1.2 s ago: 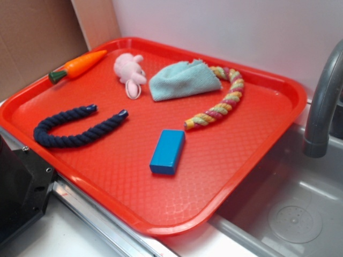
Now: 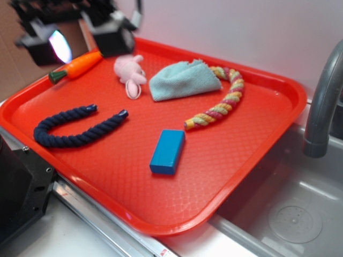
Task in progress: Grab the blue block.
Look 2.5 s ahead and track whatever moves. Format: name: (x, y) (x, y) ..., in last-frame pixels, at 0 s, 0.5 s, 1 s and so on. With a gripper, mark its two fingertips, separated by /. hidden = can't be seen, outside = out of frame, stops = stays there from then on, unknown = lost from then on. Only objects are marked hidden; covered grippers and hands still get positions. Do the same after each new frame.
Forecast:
blue block: (168, 152) (168, 152) (168, 152) (164, 152) (156, 153) (132, 93)
robot gripper: (55, 63)/(115, 55) (108, 114)/(167, 112) (138, 145)/(192, 151) (140, 153)/(189, 162) (136, 153)/(178, 163) (116, 89)/(155, 108)

